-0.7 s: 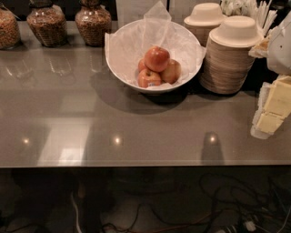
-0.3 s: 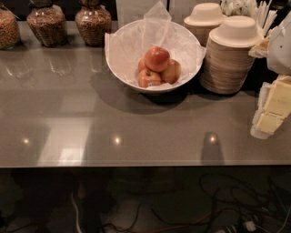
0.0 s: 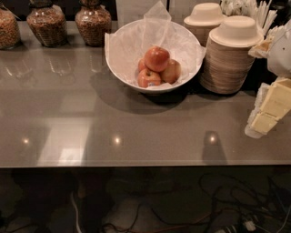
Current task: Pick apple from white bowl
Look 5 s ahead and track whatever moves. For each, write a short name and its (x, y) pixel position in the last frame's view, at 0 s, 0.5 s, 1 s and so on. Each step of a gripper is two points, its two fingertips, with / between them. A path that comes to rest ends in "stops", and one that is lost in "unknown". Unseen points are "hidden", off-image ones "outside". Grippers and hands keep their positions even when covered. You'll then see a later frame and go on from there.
robot gripper with yellow fingers: (252, 133)/(250, 53) (224, 124)/(239, 52) (202, 109)/(224, 46) (184, 92)/(209, 37) (166, 75)/(193, 28) (161, 74)/(185, 29) (155, 73)/(176, 31) (150, 73)/(169, 33) (147, 76)/(163, 40) (145, 77)/(159, 45) (149, 74)/(162, 47)

